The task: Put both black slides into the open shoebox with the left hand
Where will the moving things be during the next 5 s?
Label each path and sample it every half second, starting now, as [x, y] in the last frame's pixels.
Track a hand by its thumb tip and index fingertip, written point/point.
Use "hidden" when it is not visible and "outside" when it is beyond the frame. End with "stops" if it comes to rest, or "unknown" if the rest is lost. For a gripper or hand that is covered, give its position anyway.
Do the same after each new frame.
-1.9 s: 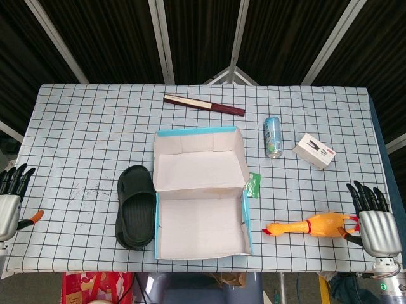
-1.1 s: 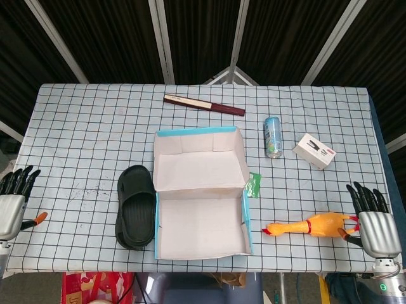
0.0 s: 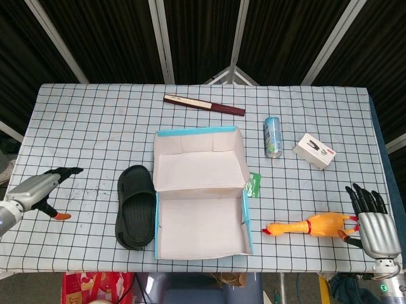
left robot hand: [70, 216]/[82, 170] [95, 199]/[106, 157] [108, 194]/[119, 154] [121, 194]/[130, 156] [131, 195]/[140, 159] [134, 196]/[144, 160] [138, 198]/[147, 162] stops

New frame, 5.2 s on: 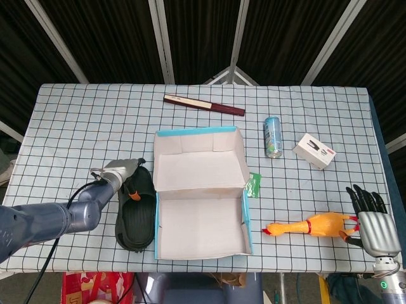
black slide sandal: [136, 208] [135, 208] [133, 199] [126, 184] [134, 155] [162, 159] [190, 184] [193, 188] [195, 193] [197, 195] [201, 197]
left robot hand: [140, 199]/[145, 162] [140, 196]/[145, 161] [135, 191]/[138, 161] [128, 179]/[130, 148] [137, 160]/[154, 131] [158, 172]/[188, 151] [178, 200]/[210, 187] [185, 202]/[217, 190] [191, 206]/[221, 196] [194, 208]/[224, 198] [199, 210]/[228, 200]

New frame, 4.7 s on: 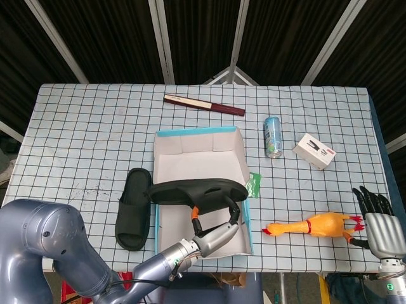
right robot hand: [344, 232]/[353, 189] [345, 233]/[355, 189] [346, 233]/[356, 189] [346, 232]/[357, 189] [347, 232]/[358, 188] [347, 232]/[359, 188] stops

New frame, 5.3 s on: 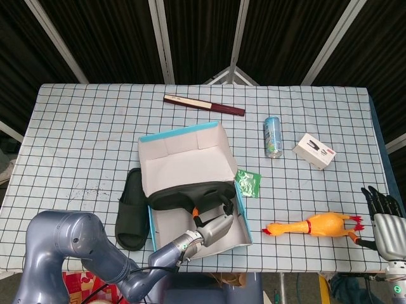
black slide sandal: [192, 198] [191, 200] [191, 206] [192, 205] [195, 202] [193, 198] [193, 198] [193, 199] stops
left robot hand: [195, 208]/[221, 196] [199, 210]/[221, 196] [199, 211]/[222, 195] [199, 207]/[230, 194] [198, 199]/[246, 194] [197, 195]/[247, 193] [196, 194]/[245, 195] [197, 196]/[245, 200] [196, 197]/[242, 198] [184, 201]/[224, 190] [160, 212]/[190, 183]

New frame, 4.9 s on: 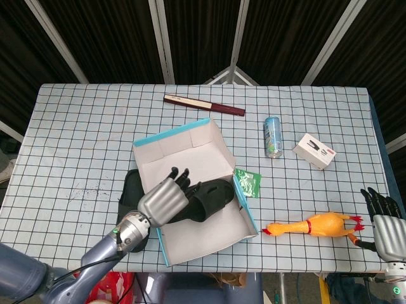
open blue and white shoebox: [192, 191] [192, 191] [192, 191] [192, 191] [196, 190] [201, 188] [204, 188] stops
left robot hand: [170, 210]/[200, 184] [119, 217]/[148, 181] [105, 219]/[128, 186] [118, 215]/[137, 184] [128, 207]/[146, 177] [134, 197]/[152, 168] [139, 194]/[159, 165] [115, 211]/[135, 179] [99, 223]/[120, 189] [114, 235]/[126, 197] [124, 241]/[130, 201]

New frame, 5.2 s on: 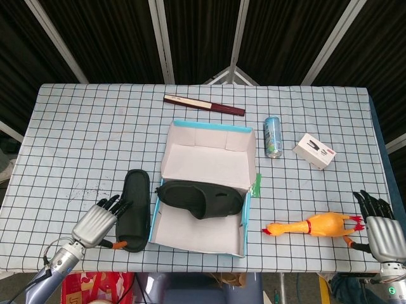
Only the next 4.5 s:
black slide sandal: [134, 212] [134, 212] [134, 212] [134, 211] [132, 207] [127, 192] [130, 177] [171, 191] [190, 209] [202, 221]
left robot hand: [126, 243]/[131, 203] [125, 239]/[137, 202] [126, 240]/[139, 204] [125, 237]/[139, 204] [121, 233]/[137, 203] [111, 222]/[129, 195] [107, 209]/[129, 188] [131, 205]/[165, 203] [151, 212]/[181, 216] [167, 219]/[196, 227]

